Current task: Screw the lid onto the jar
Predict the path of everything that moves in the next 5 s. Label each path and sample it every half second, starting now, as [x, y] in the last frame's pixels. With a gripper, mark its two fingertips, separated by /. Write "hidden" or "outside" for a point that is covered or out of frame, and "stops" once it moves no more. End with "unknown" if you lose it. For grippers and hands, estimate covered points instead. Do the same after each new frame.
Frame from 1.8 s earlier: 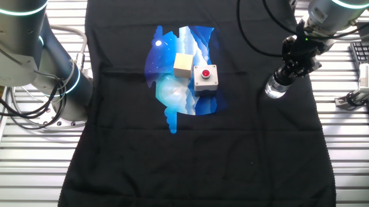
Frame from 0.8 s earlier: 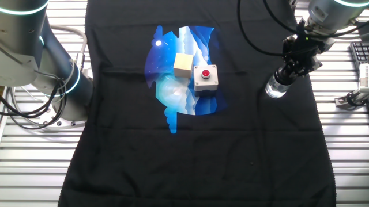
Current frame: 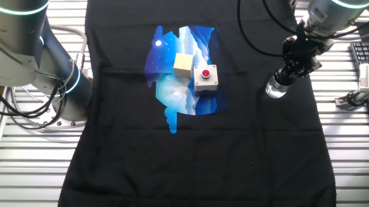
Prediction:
black robot gripper: [285, 63]/[293, 74] [286, 63]/[293, 74] [286, 63]/[292, 75] [287, 63]/[292, 75] [287, 63]/[292, 75] [288, 63]/[292, 76] [287, 63]/[293, 77] [287, 63]/[295, 77] [284, 59]/[299, 80] [282, 58]/[302, 80] [281, 58]/[305, 77]

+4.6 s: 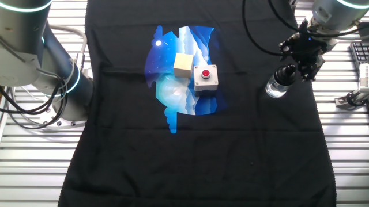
black robot gripper: [282, 58]/[303, 79] [281, 58]/[306, 77] [278, 58]/[308, 75] [276, 61]/[308, 73] [274, 63]/[306, 72] [274, 64]/[305, 72] [274, 65]/[304, 73] [274, 66]/[303, 74] stops

